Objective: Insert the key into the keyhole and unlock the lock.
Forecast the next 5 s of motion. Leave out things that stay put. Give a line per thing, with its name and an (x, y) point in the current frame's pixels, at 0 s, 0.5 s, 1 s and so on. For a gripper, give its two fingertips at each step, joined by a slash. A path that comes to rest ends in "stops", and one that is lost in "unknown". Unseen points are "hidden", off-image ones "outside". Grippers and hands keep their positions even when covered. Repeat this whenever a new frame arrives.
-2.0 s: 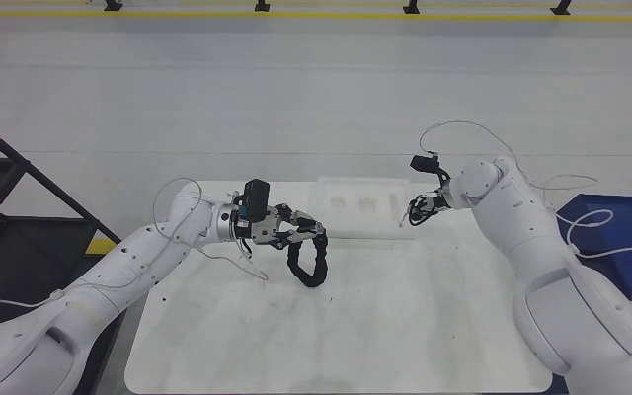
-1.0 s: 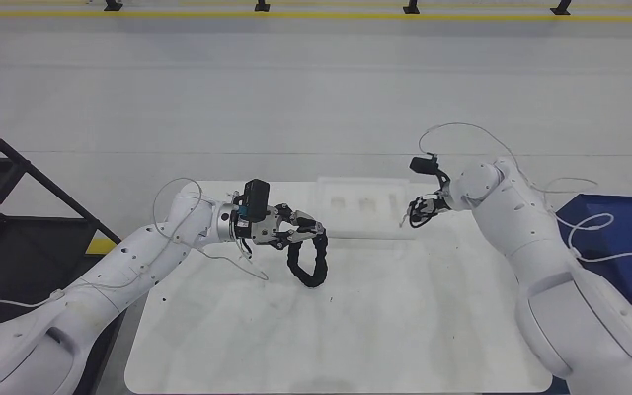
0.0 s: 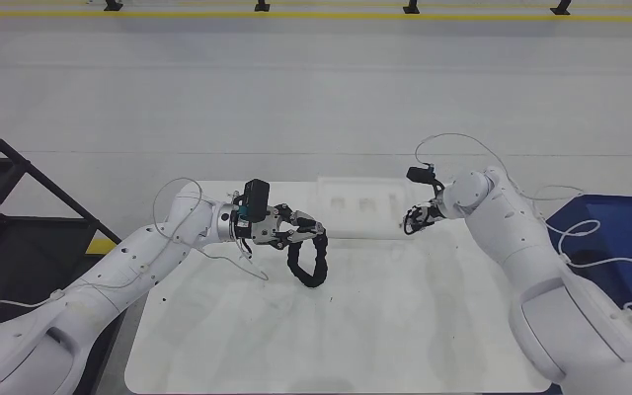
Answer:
black chain lock: (307, 258) (307, 258) (307, 258) (307, 258) (307, 258) (307, 258) (307, 258) (307, 258) (312, 259) (340, 270) (366, 268)
small silver key: (403, 220) (403, 220) hidden hidden hidden hidden hidden (409, 239) (408, 240) (417, 257) (420, 265)
robot's left gripper: (319, 226)/(318, 231) (319, 226)/(318, 231) (319, 226)/(318, 231) (319, 226)/(318, 231) (319, 226)/(318, 231) (319, 226)/(318, 231) (319, 226)/(318, 231) (319, 226)/(318, 231) (322, 228)/(322, 234) (359, 246)/(357, 252) (384, 242)/(382, 248)
robot's right gripper: (401, 222)/(410, 223) (382, 217)/(419, 224) (382, 219)/(403, 223) (390, 227)/(402, 229) (401, 221)/(401, 221) (398, 215)/(399, 215) (403, 235)/(404, 234) (413, 242)/(413, 241) (411, 242)/(412, 242) (419, 261)/(420, 260) (424, 268)/(425, 268)

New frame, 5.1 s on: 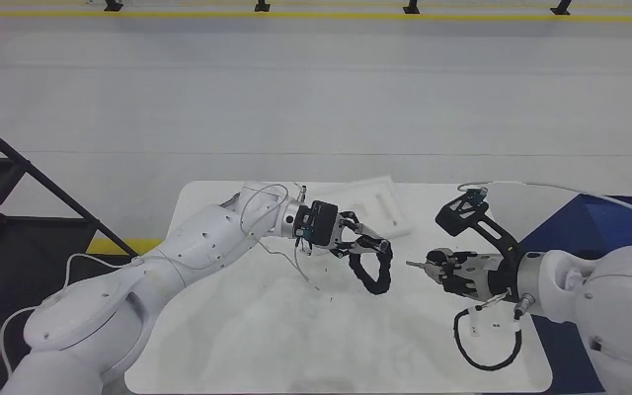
small silver key: (420, 266) (414, 264) (409, 262) (403, 260) (403, 260) (403, 260) (403, 261) (402, 261) (401, 261) stops
robot's left gripper: (384, 242)/(382, 248) (387, 247)/(386, 253) (389, 247)/(388, 253) (389, 247)/(388, 253) (390, 249)/(389, 255) (389, 248)/(388, 253) (389, 249)/(388, 255) (391, 251)/(389, 257) (392, 251)/(390, 257) (392, 254)/(391, 260) (394, 256)/(393, 262)
robot's right gripper: (424, 268)/(425, 268) (416, 266)/(416, 265) (404, 262)/(405, 262) (405, 262)/(405, 262) (405, 262)/(406, 262) (405, 263)/(406, 262) (403, 265)/(404, 265) stops

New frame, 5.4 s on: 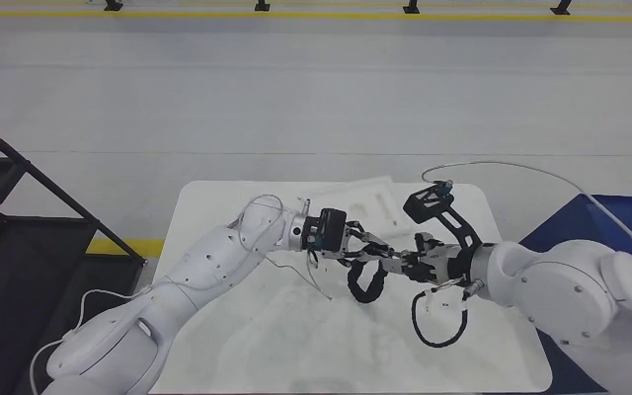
black chain lock: (368, 276) (365, 274) (362, 272) (361, 274) (362, 275) (362, 276) (363, 280) (371, 295) (366, 304) (359, 316) (357, 318)
small silver key: (396, 257) (395, 252) (394, 248) (397, 248) (398, 252) (398, 254) (399, 257) (400, 257) (388, 283) (377, 326) (374, 336)
robot's left gripper: (390, 248)/(389, 254) (387, 239)/(385, 245) (384, 240)/(383, 246) (388, 248)/(387, 253) (388, 252)/(388, 257) (390, 254)/(389, 259) (390, 255)/(389, 260) (384, 254)/(383, 259) (372, 280)/(372, 285) (369, 234)/(365, 287) (340, 153)/(338, 216)
robot's right gripper: (380, 265)/(417, 246) (388, 276)/(433, 223) (388, 283)/(428, 230) (399, 290)/(416, 216) (405, 267)/(413, 238) (407, 257)/(411, 246) (407, 254)/(407, 254) (396, 269)/(417, 238) (396, 267)/(430, 215) (387, 243)/(419, 196) (376, 214)/(399, 155)

